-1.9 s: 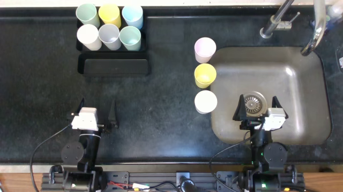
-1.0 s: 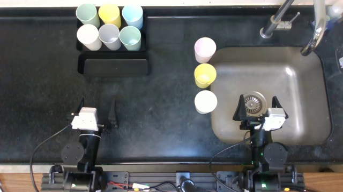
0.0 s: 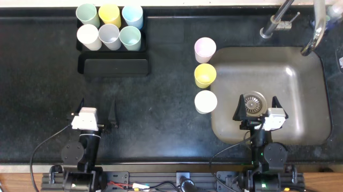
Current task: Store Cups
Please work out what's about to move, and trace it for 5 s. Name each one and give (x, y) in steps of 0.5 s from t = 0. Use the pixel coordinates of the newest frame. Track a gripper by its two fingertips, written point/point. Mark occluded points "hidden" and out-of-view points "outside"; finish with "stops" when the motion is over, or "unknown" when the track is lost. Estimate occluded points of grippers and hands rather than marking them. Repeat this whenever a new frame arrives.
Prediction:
pink cup: (205, 50) (205, 50) (205, 50) (205, 50) (205, 50) (205, 50) (205, 50) (205, 50) (189, 51) (147, 54) (106, 57)
left gripper: (83, 98)/(114, 99) (83, 98)/(114, 99) (86, 99)/(110, 100) (103, 45)/(129, 53) (149, 44)/(174, 47) (178, 45)/(202, 44) (181, 48)/(204, 46) (187, 50)/(201, 49) (177, 53)/(180, 52) (136, 57)/(139, 55) (96, 60)/(98, 58)

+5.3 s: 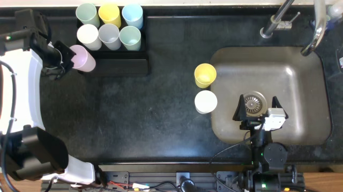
left gripper: (71, 62)/(74, 60) (71, 60)/(74, 58) (71, 59)/(74, 56) (74, 60)/(77, 58) (78, 61)/(81, 59) (77, 64)/(82, 59) (78, 73)/(96, 58) (118, 75)/(138, 65) (158, 78)/(179, 73) (183, 79)/(205, 77) (185, 77)/(201, 76)

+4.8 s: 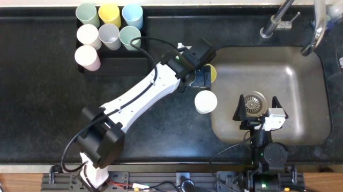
yellow cup: (205, 76) (199, 73) (172, 66) (138, 59) (111, 54) (111, 56) (109, 57) stops
left gripper: (185, 79)/(206, 77) (186, 74)/(193, 74) (161, 69)/(164, 68) (128, 63)/(131, 61) (102, 58)/(105, 56) (101, 60)/(104, 58) (100, 61)/(103, 59) (99, 61)/(102, 59) (99, 63)/(103, 60) (89, 70)/(108, 56) (67, 72)/(83, 92)

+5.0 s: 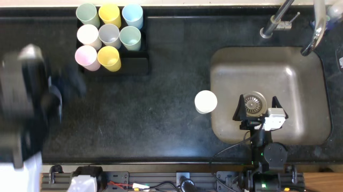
left gripper: (67, 72)/(83, 92) (68, 92)/(99, 89) (72, 94)/(103, 92) (76, 96)/(107, 95) (79, 98)/(110, 97) stops
right gripper: (242, 94)/(275, 96) (242, 94)/(275, 96) (242, 94)/(275, 96) (242, 94)/(275, 96) (242, 94)/(275, 96) (241, 95)/(274, 96) (241, 94)/(273, 93) (234, 92)/(261, 85) (214, 95)/(237, 86) (211, 97)/(232, 85) (209, 97)/(224, 88)

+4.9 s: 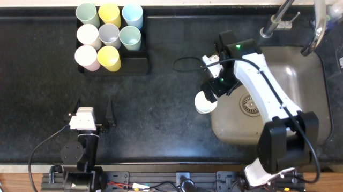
white cup: (206, 102) (198, 96) (162, 63) (141, 50) (137, 55) (135, 55) (137, 56) (138, 59) (138, 60) (136, 60) (135, 60)
right gripper: (209, 98)/(229, 86) (205, 91)/(208, 89) (169, 60)/(172, 57) (148, 47)/(151, 45) (144, 52)/(147, 50) (142, 51)/(145, 49) (144, 52)/(147, 50) (144, 55)/(147, 53) (144, 56)/(148, 53) (139, 60)/(154, 50) (165, 64)/(185, 54)

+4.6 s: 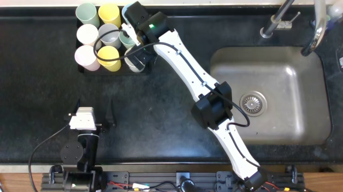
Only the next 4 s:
right gripper: (137, 62)/(156, 49) (175, 65)/(196, 56) (213, 67)/(236, 64) (241, 72)/(269, 67) (249, 85)/(278, 89) (253, 91)/(282, 99) stops

